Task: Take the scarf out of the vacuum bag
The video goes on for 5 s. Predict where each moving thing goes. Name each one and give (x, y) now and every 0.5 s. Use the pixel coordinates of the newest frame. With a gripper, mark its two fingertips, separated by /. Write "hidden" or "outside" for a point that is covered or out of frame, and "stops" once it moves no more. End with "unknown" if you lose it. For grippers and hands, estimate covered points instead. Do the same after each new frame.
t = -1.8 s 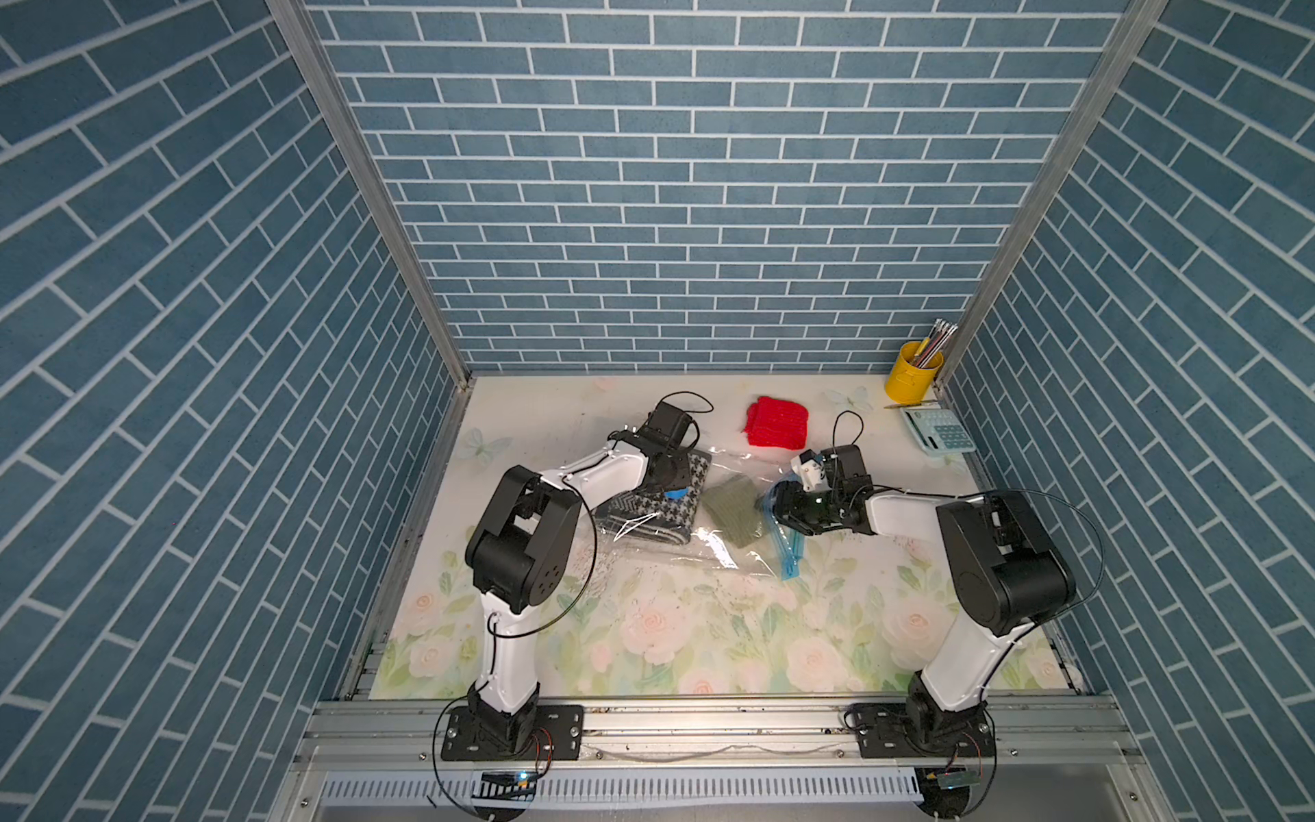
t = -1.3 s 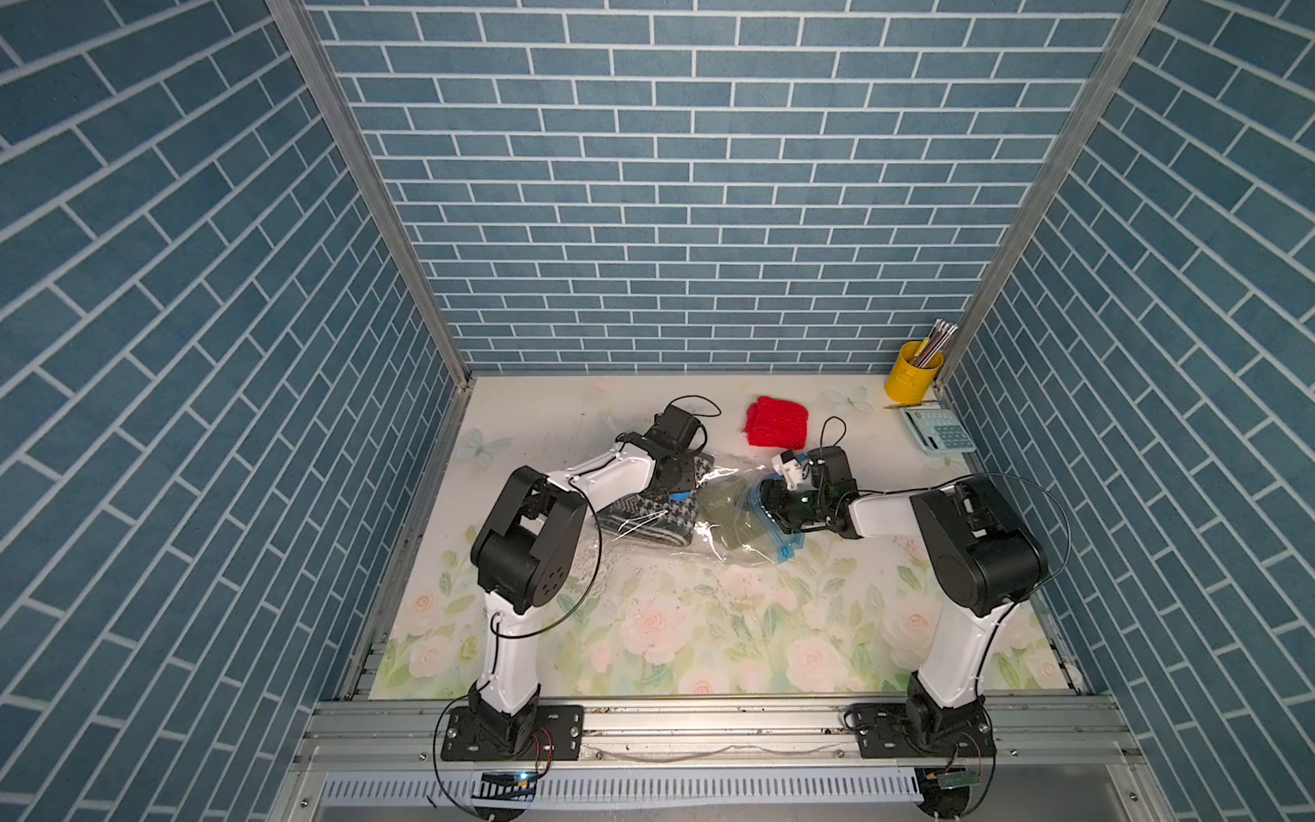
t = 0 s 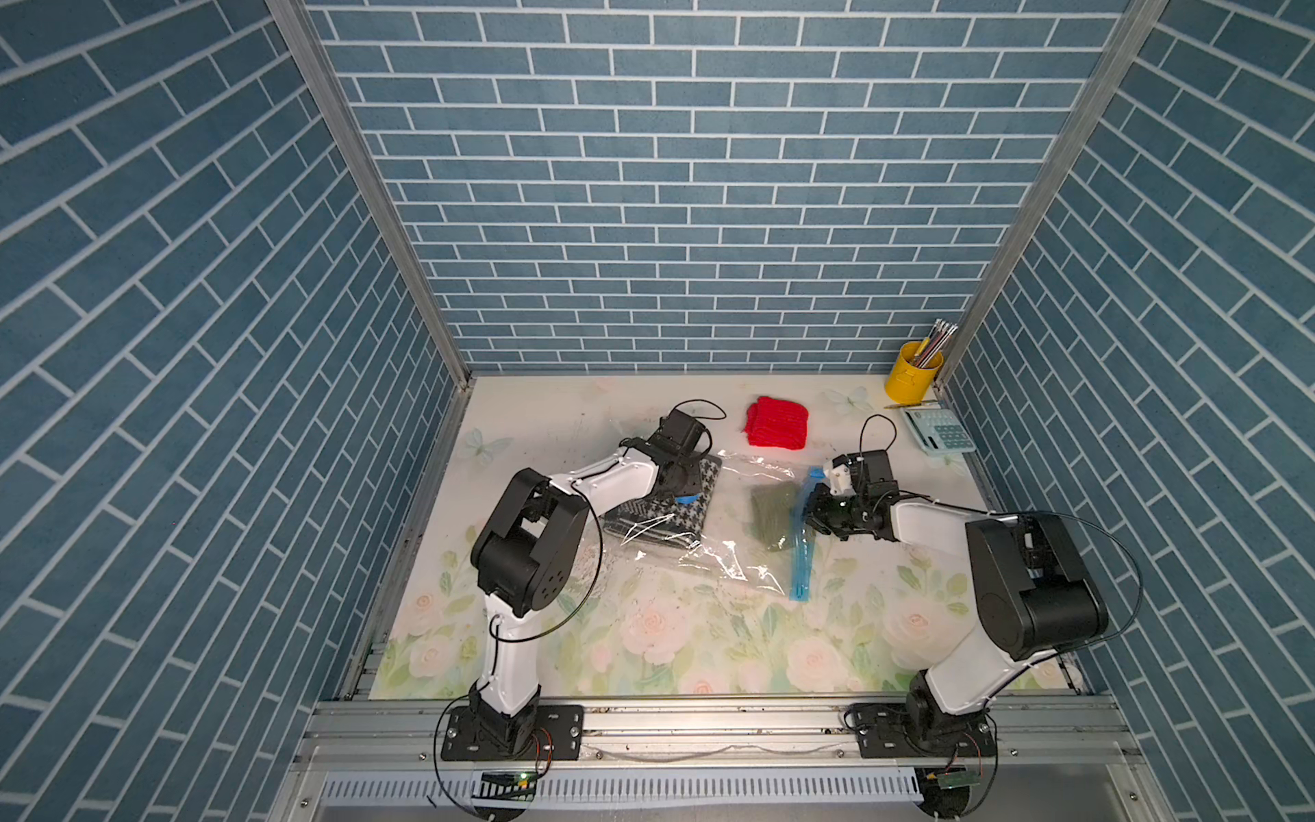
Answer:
olive green folded cloth: (783, 514) (840, 514) (834, 508) (839, 499) (858, 472) (844, 440) stops
robot's left gripper: (678, 485)/(690, 483) (678, 487)/(690, 486) (674, 491)/(687, 489) (660, 490)/(673, 487) (656, 489)/(669, 487) (656, 489)/(669, 487) (655, 486)/(673, 482) (641, 457)/(659, 453) (634, 474)/(647, 471) (630, 488)/(643, 485) (628, 493)/(642, 490)
robot's right gripper: (793, 512)/(795, 513) (851, 509)/(853, 511) (860, 510)/(862, 512) (850, 503)/(853, 505) (865, 466)/(867, 468) (850, 434)/(857, 439) (855, 422)/(888, 442) (835, 510)/(835, 510) (818, 533)/(818, 533) (800, 533)/(801, 533) (781, 523)/(781, 523)

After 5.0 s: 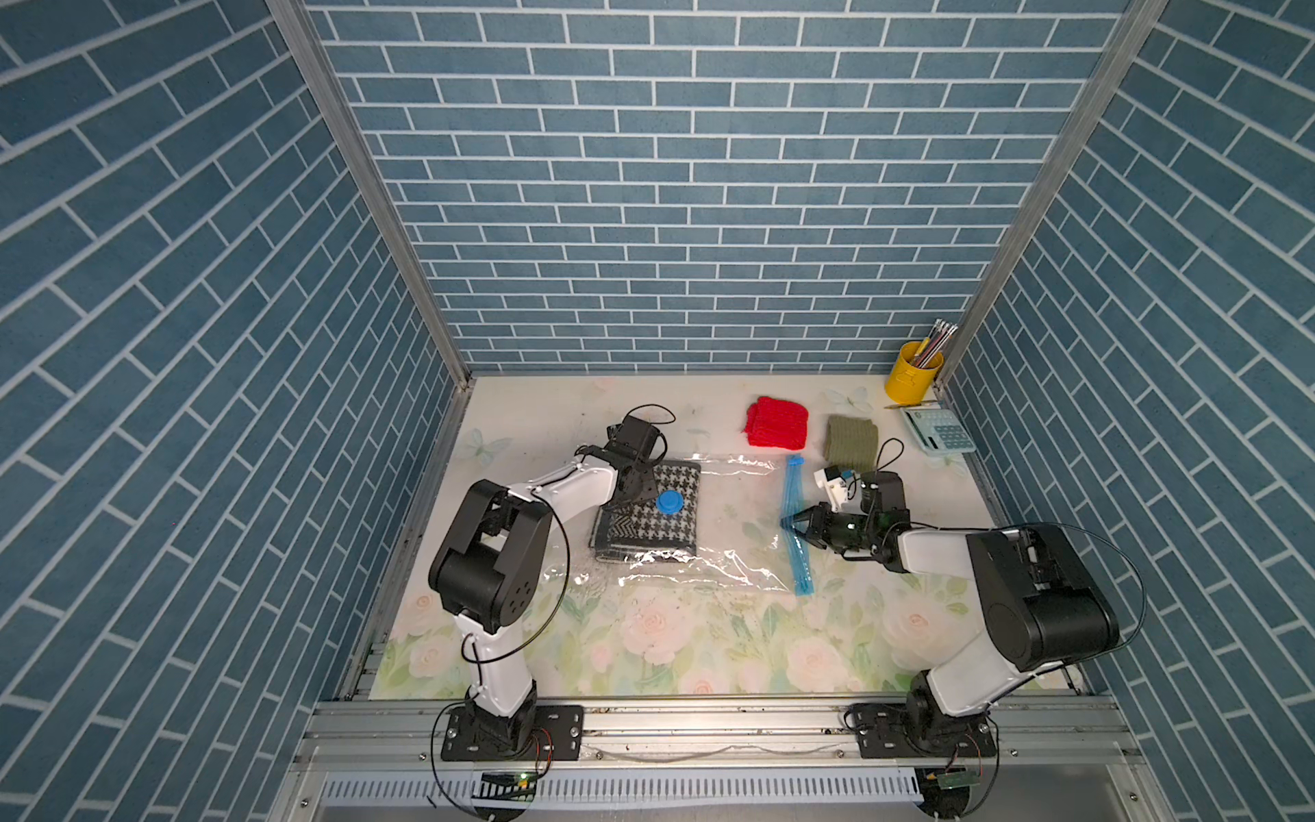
robot's left gripper: (628, 493)/(642, 490) (632, 501)/(646, 497) (615, 485)/(633, 480) (594, 504)/(612, 500) (524, 481)/(556, 468) (537, 491)/(569, 479) (549, 492)/(578, 480) (570, 490)/(574, 488) (571, 490)/(571, 490) (576, 481)/(577, 481) (582, 474)/(582, 474)
robot's right gripper: (781, 523)/(781, 523) (767, 518)/(768, 519) (773, 510)/(773, 511) (774, 521)/(775, 521) (798, 518)/(813, 524) (808, 521)/(829, 529) (798, 521)/(817, 529) (811, 515)/(829, 525) (801, 518)/(819, 527) (795, 529)/(807, 534) (799, 531)/(799, 531)

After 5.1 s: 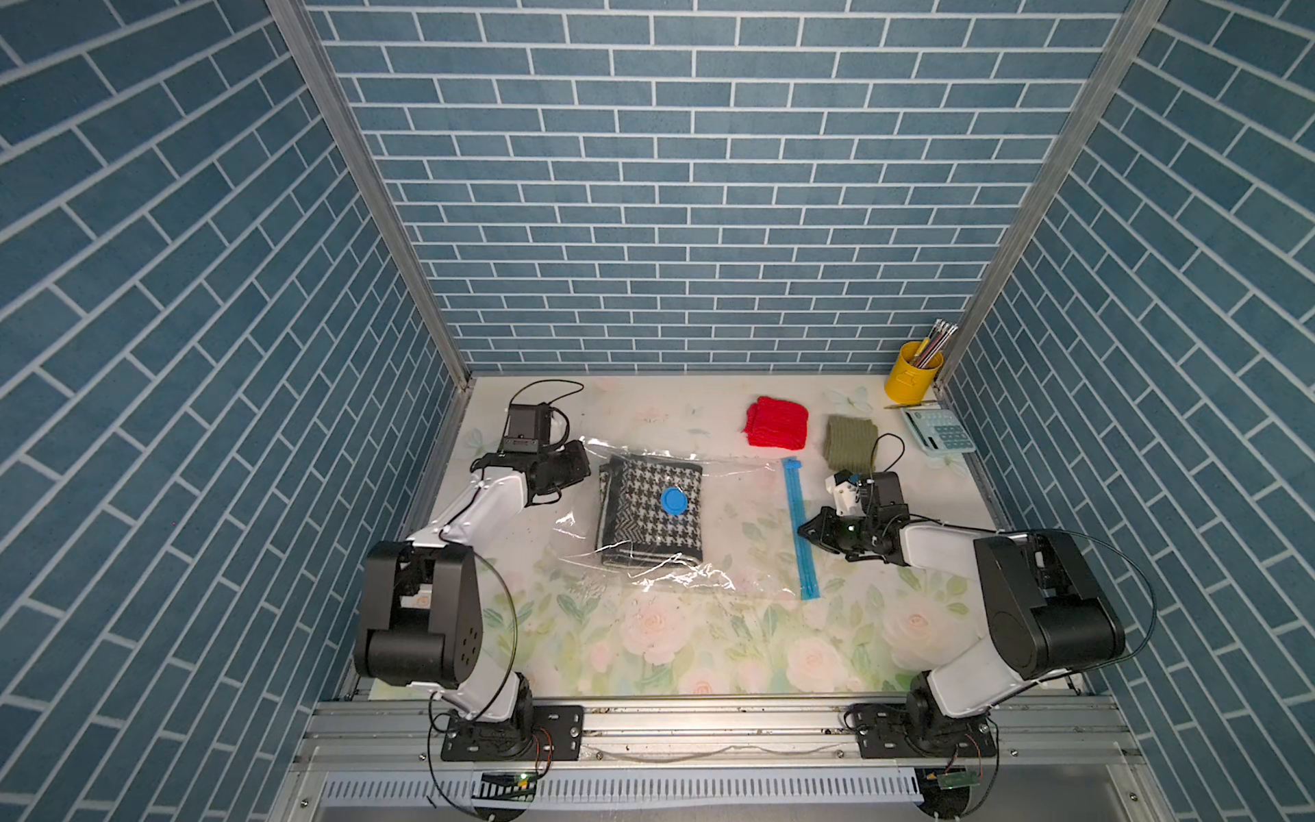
clear vacuum bag with blue zipper: (678, 518) (690, 494) (703, 471) (713, 462) (718, 462) (713, 464) (676, 506) (653, 543) (645, 548) stops
black and white houndstooth scarf: (651, 510) (690, 498) (729, 487) (745, 485) (757, 496) (756, 499) (727, 516) (697, 540) (686, 544) stops
robot's left gripper: (586, 465)/(586, 465) (630, 431)/(630, 431) (661, 365)/(661, 365) (707, 344)/(707, 344) (694, 347)/(694, 347) (683, 348)/(683, 348) (613, 409)/(613, 409) (538, 453)/(550, 449) (567, 463)/(583, 456) (600, 519)/(621, 509) (609, 527)/(631, 516)
robot's right gripper: (799, 531)/(799, 531) (795, 534)/(795, 534) (794, 537)/(794, 537) (793, 538)/(793, 538) (793, 536)/(794, 536) (790, 536)/(791, 536) (788, 538)/(789, 538) (768, 542)/(768, 542) (753, 541)/(753, 541) (748, 533)/(758, 534) (760, 524)/(772, 526)

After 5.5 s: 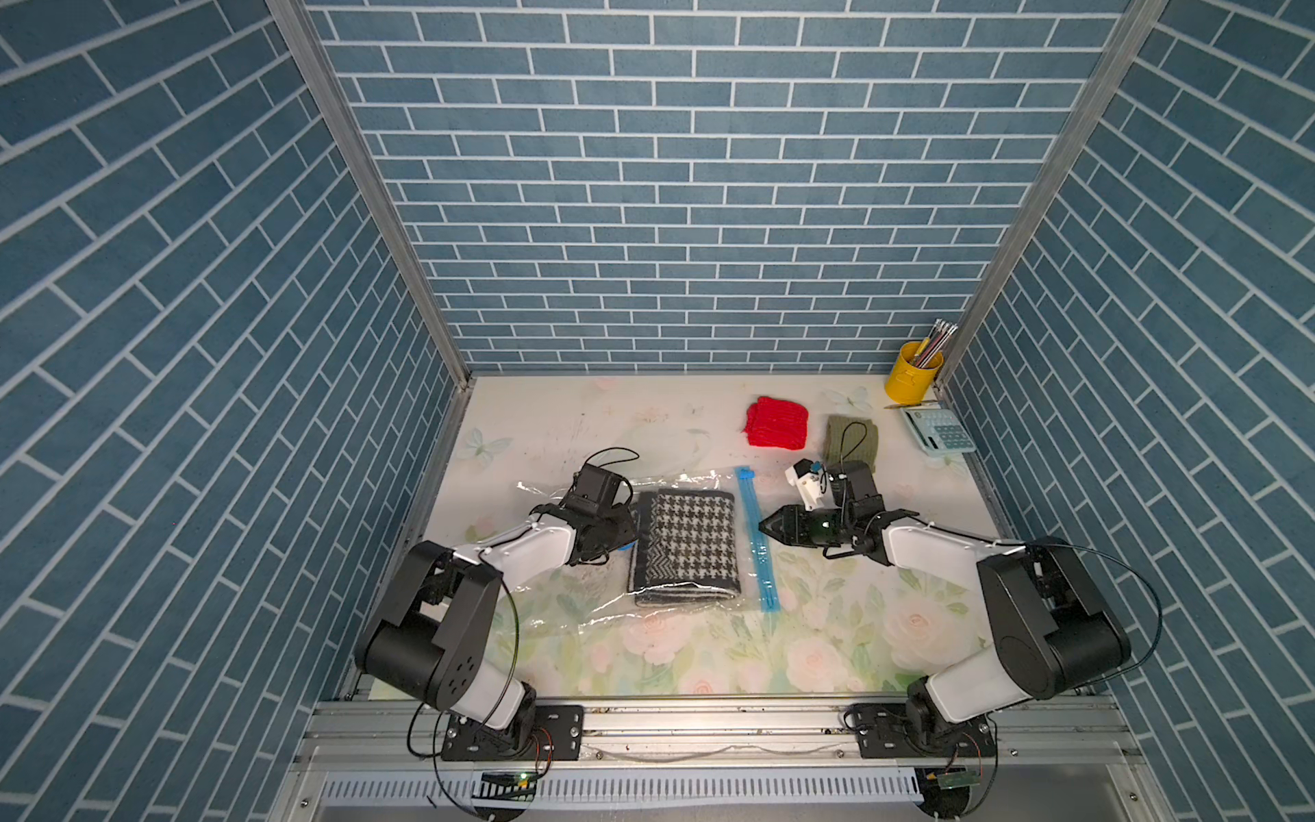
robot's right gripper: (760, 527)/(772, 528) (771, 528)/(781, 530) (773, 530)/(775, 531) (754, 541)/(756, 541) (734, 541)/(744, 546) (716, 544)/(726, 550) (698, 538)/(708, 545) (688, 540)/(694, 543) (679, 528)/(693, 539) (683, 530)/(690, 543) (688, 537)/(691, 538)

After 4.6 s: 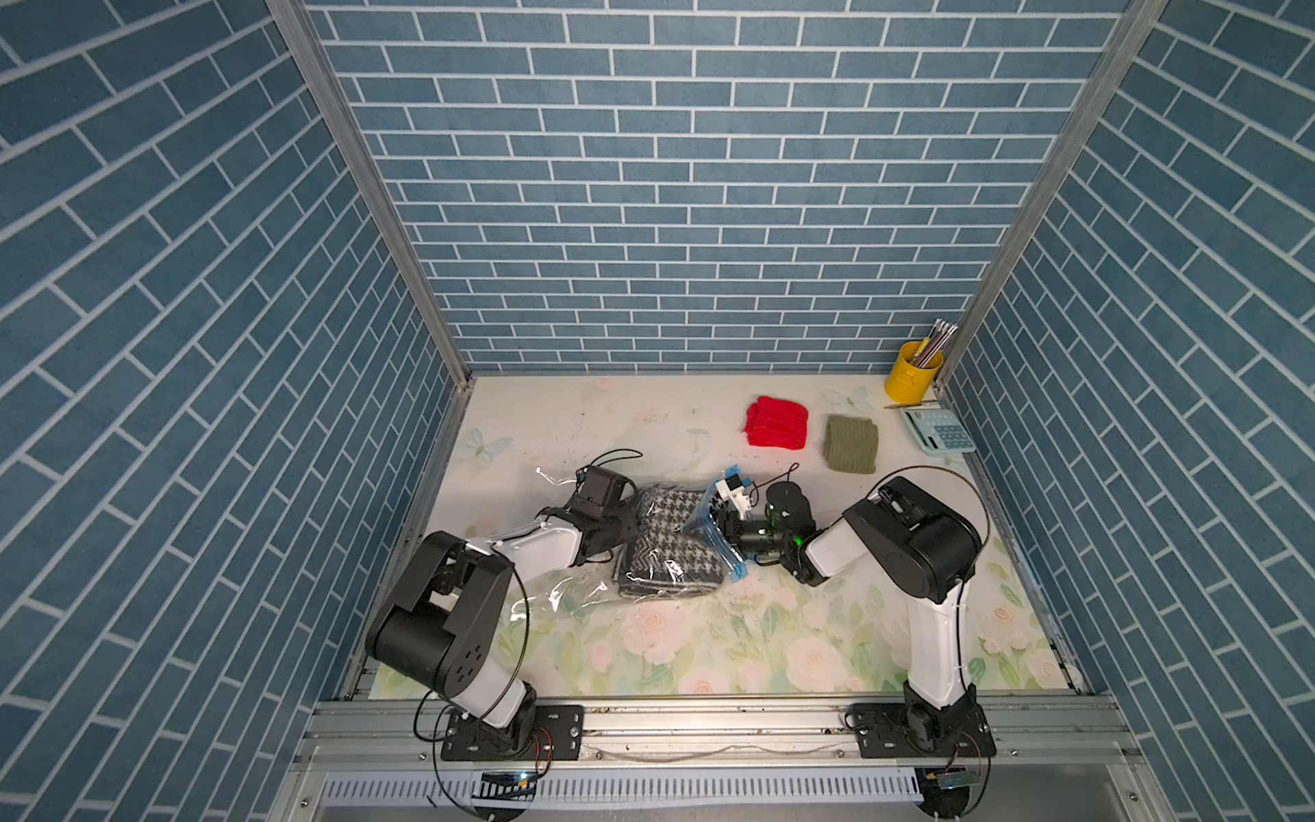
clear vacuum bag with blue zipper: (633, 540) (635, 540) (641, 543) (641, 543) (639, 542) (641, 540) (646, 541) (649, 543) (649, 543) (652, 543) (662, 543)
black and white houndstooth scarf: (672, 540) (674, 538) (681, 543) (681, 543) (680, 540) (683, 535) (690, 534) (692, 536) stops
robot's right gripper: (682, 533)/(690, 542) (686, 536)/(693, 539) (706, 533)/(720, 537) (708, 534)/(724, 536) (698, 526)/(707, 534) (709, 510)/(707, 531) (733, 490)/(765, 499) (756, 505)/(776, 510) (769, 499)/(785, 503) (749, 511)/(755, 513) (775, 509)/(775, 509)

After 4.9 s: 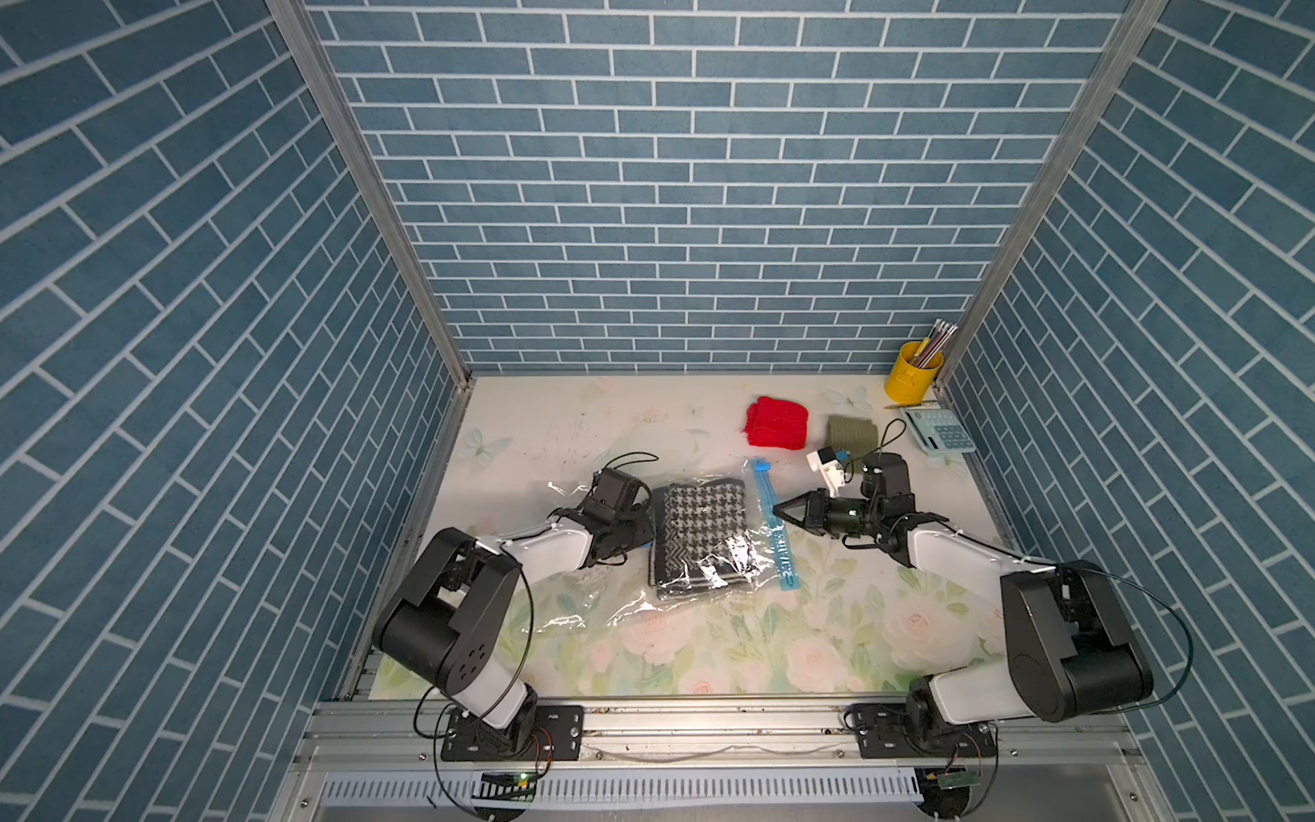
robot's right gripper: (775, 509)/(776, 509) (799, 502)/(800, 503) (790, 521)/(790, 521) (752, 535)/(761, 538) (731, 537)/(746, 542) (711, 538)/(727, 543) (689, 538)/(701, 543) (687, 539)/(688, 540) (700, 546)/(702, 547) (723, 545)/(726, 545) (737, 546)/(739, 547)

